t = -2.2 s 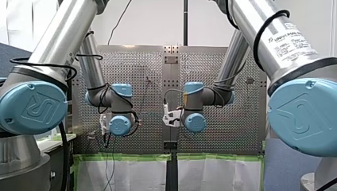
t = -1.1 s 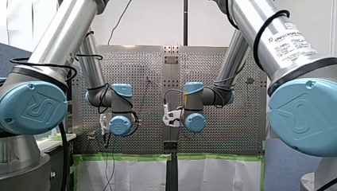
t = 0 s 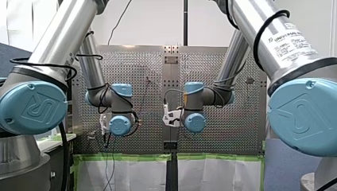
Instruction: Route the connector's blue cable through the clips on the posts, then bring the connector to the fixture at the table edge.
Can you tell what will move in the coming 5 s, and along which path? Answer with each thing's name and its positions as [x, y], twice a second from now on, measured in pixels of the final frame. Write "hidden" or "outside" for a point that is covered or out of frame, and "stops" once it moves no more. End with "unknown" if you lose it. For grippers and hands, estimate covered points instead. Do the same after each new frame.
small cable connector: [140, 122] [140, 122] [140, 122] [140, 122] [140, 122] [140, 122] [139, 123] [136, 127] [134, 129] [134, 127] [134, 115]
robot's left gripper: [132, 117] [132, 117] [132, 117] [132, 117] [132, 117] [132, 117] [132, 118] [129, 122] [128, 125] [127, 125] [124, 115]
robot's right gripper: [181, 113] [181, 113] [181, 113] [181, 113] [181, 113] [181, 113] [181, 114] [183, 122] [189, 135] [189, 136] [178, 117]

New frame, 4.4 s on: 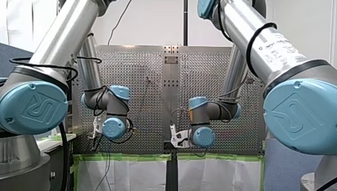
thin blue cable: [109, 156] [109, 152] [110, 148] [112, 139] [112, 138] [113, 138] stops
small cable connector: [134, 130] [134, 118] [134, 104] [136, 81] hidden hidden hidden hidden hidden hidden hidden
robot's left gripper: [128, 125] [124, 118] [125, 102] [127, 81] [128, 82] [129, 81] [130, 79] [131, 81] [131, 80] [132, 82] [134, 82]
robot's right gripper: [189, 136] [180, 121] [176, 102] [180, 81] [186, 75] [188, 81] [188, 78] [188, 77] [187, 78] [187, 80] [188, 82]

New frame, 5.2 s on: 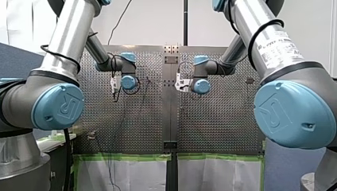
robot's left gripper: [134, 82] [134, 79] [135, 82] [134, 82] [132, 84] [137, 81] [138, 83] [141, 85] [142, 80] stops

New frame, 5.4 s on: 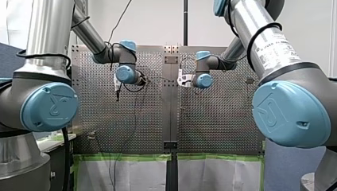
small cable connector: [146, 80] [155, 75] [163, 70] [168, 76] [170, 79] [169, 80] [168, 80] [168, 78] [168, 80] [170, 84] [172, 87]
robot's left gripper: [143, 80] [151, 73] [160, 72] [165, 74] [163, 81] [160, 78] [159, 82] [158, 78] [158, 80] [157, 80] [160, 84]

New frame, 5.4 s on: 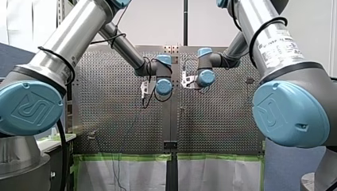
thin blue cable: [124, 135] [125, 135] [125, 135] [126, 135] [127, 136] [128, 136] [129, 136] stops
small cable connector: [173, 90] [175, 95] [176, 99] [176, 103] [176, 108] [177, 110] [178, 110] [179, 110] stops
robot's left gripper: [164, 89] [167, 96] [168, 101] [167, 102] [168, 108] [169, 110] [169, 110] [170, 110] [172, 111] [172, 110] [175, 114]
robot's right gripper: [196, 85] [194, 88] [192, 96] [193, 103] [197, 110] [202, 108] [206, 111] [207, 110] [208, 109] [210, 107] [212, 107]

